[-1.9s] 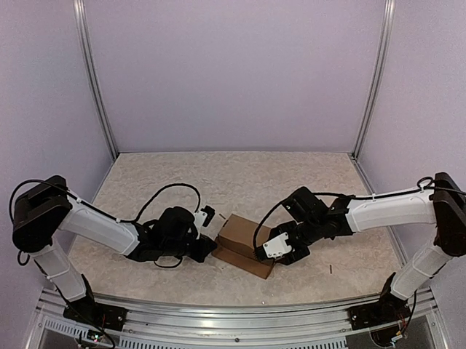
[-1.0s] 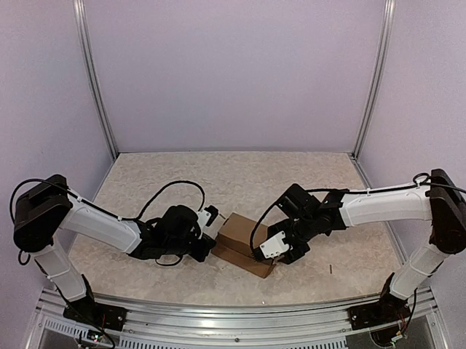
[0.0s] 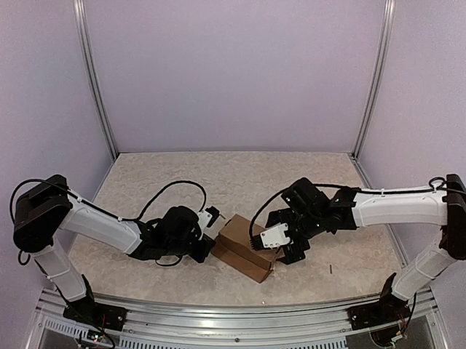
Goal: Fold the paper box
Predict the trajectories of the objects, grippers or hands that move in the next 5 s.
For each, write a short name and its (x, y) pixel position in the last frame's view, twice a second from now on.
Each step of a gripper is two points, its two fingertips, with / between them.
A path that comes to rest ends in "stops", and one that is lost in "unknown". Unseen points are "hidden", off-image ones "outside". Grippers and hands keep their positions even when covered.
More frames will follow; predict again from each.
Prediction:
robot's right gripper: (277, 259)/(267, 227) (276, 242)/(269, 216) (281, 279)/(269, 254) (272, 271)/(265, 248) (276, 277)/(266, 253) (267, 270)/(262, 250) (266, 270)/(261, 250) (265, 269)/(260, 250) stops

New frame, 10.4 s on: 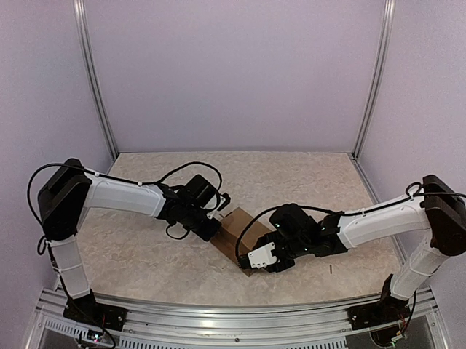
robot's left gripper: (215, 232)/(216, 233) (216, 231)/(216, 231) (216, 230)/(217, 230) (217, 228)/(217, 228) (207, 233)/(214, 237) (209, 226)/(213, 229) stops

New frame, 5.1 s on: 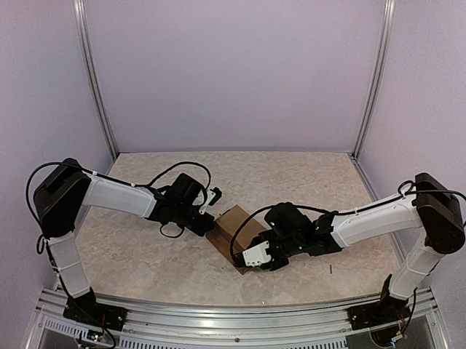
brown cardboard box: (237, 238) (237, 238) (238, 238) (244, 242) stops
robot's left gripper: (212, 226)/(213, 227) (212, 227)/(212, 227) (211, 231)/(211, 231) (213, 233)/(213, 233) (213, 238)/(214, 238) (212, 239)/(212, 239) (212, 236)/(212, 237) (211, 233)/(212, 233) (207, 231)/(211, 233) (199, 215)/(208, 221) (218, 201)/(227, 206)
robot's right gripper: (254, 264)/(250, 250) (254, 262)/(250, 249) (270, 269)/(262, 248) (244, 246)/(245, 218) (244, 246)/(250, 219) (245, 244)/(250, 220) (245, 244)/(248, 220) (242, 245)/(244, 220) (240, 245)/(242, 220) (245, 243)/(248, 218) (262, 245)/(264, 217)

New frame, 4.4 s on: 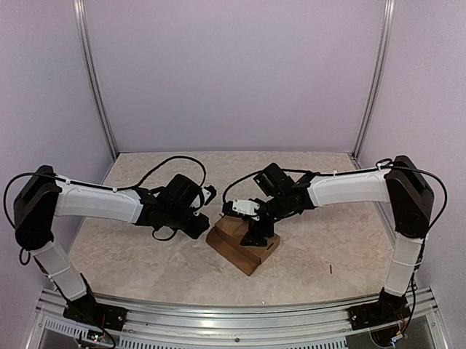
brown cardboard box: (244, 241) (246, 241) (248, 241) (247, 243) (243, 247) (240, 251) stops
robot's left gripper: (200, 222)/(208, 227) (216, 200)/(224, 205) (245, 230)/(251, 236) (246, 248)/(253, 254) (234, 256)/(240, 264) (226, 282)/(229, 288) (225, 284)/(228, 288) (228, 281)/(230, 284) (231, 282)/(231, 282) stops
robot's right gripper: (243, 243)/(245, 219) (256, 243)/(259, 216) (278, 238)/(282, 213) (273, 244)/(275, 223) (275, 272)/(268, 253) (274, 253)/(272, 233) (253, 247)/(251, 227) (250, 251)/(248, 232) (250, 254)/(248, 236) stops

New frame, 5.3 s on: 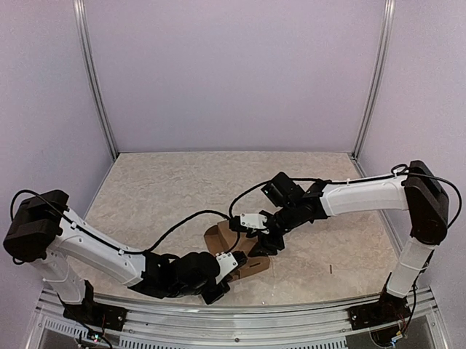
brown cardboard box: (238, 249) (234, 246) (236, 246) (235, 246) (234, 246) (232, 246) (230, 246) (229, 246) (236, 238) (233, 236) (231, 234)
robot's left gripper: (231, 278)/(231, 278) (230, 277)/(230, 277) (232, 276)/(232, 276) (234, 275)/(234, 275) (236, 273)/(236, 273) (240, 272)/(240, 272) (245, 270)/(245, 270) (245, 268)/(245, 268) (243, 264)/(243, 264) (231, 259)/(231, 259) (218, 258)/(222, 263)
robot's right gripper: (250, 255)/(248, 236) (252, 227)/(257, 208) (245, 240)/(251, 228) (244, 242)/(250, 231) (243, 242)/(249, 232) (242, 241)/(248, 232) (241, 242)/(248, 233) (241, 241)/(248, 233) (254, 236)/(262, 229) (260, 246)/(265, 239) (259, 251)/(262, 244)

